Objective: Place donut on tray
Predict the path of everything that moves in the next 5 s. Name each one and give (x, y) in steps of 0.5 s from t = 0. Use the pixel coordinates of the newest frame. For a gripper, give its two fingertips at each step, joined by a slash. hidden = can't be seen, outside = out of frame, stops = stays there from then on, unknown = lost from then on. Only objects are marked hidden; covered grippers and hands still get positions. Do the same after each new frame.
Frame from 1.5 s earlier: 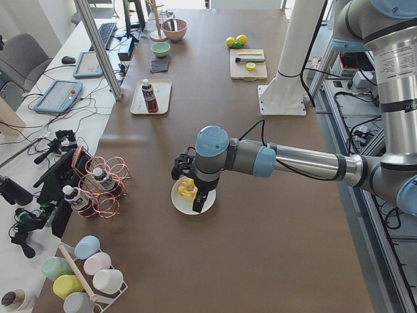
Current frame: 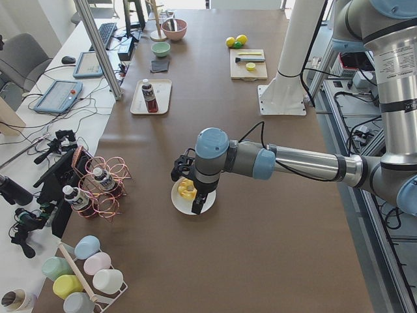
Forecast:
robot's left gripper: (198, 211)/(206, 190) (199, 214)/(207, 193) (200, 219)/(208, 198) (202, 221)/(208, 200) (201, 224)/(209, 204) (204, 231)/(211, 210) (203, 232)/(209, 212) (195, 225)/(199, 206) (192, 223)/(194, 205) (191, 220)/(193, 207) (191, 209)/(191, 209)

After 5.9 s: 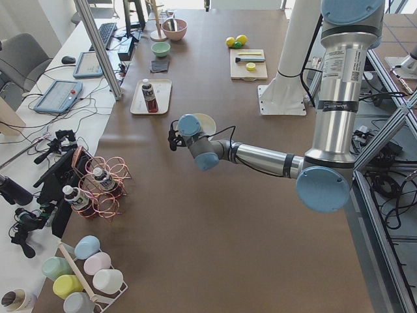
round white plate: (197, 128) (200, 111) (203, 93) (205, 76) (206, 74) (207, 71) (207, 68) (206, 68) (202, 68) (185, 72) (168, 76)
yellow twisted donut: hidden hidden hidden (201, 76) (202, 74) (202, 71) (203, 68) (202, 68) (198, 68) (181, 72) (164, 76)
robot's left gripper: (196, 150)/(196, 150) (203, 117)/(203, 117) (209, 94)/(209, 94) (212, 87)/(212, 86) (213, 84)/(212, 83) (213, 82)/(213, 82) (212, 80)/(212, 79) (212, 82)/(211, 77) (213, 83)/(208, 69) (210, 86)/(205, 71) (209, 93)/(204, 79)
robot's right gripper: (206, 14)/(205, 10) (204, 21)/(203, 18) (204, 38)/(204, 35) (208, 53)/(210, 51) (212, 60)/(213, 57) (212, 61)/(214, 59) (213, 61)/(213, 61) (212, 60)/(212, 60) (210, 61)/(211, 61) (199, 64)/(199, 64) (176, 68)/(176, 67)

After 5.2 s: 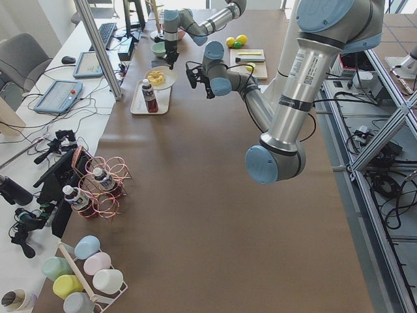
round white plate: (160, 78) (150, 85) (149, 87) (150, 90) stops
yellow twisted donut: (156, 78) (147, 83) (146, 86) (147, 88) stops
robot's left gripper: (208, 98)/(202, 84) (205, 108)/(199, 94) (204, 109)/(199, 95) (200, 117)/(196, 101) (192, 142)/(192, 125) (188, 172)/(194, 154) (194, 197)/(202, 178) (198, 205)/(206, 185) (200, 217)/(207, 195) (203, 223)/(209, 201) (201, 222)/(207, 200)
robot's right gripper: (170, 70)/(170, 70) (161, 79)/(162, 79) (162, 85)/(162, 85) (158, 82)/(164, 81) (164, 65)/(172, 61) (183, 44)/(187, 40) (198, 23)/(199, 19) (206, 6)/(205, 2) (207, 1)/outside stops

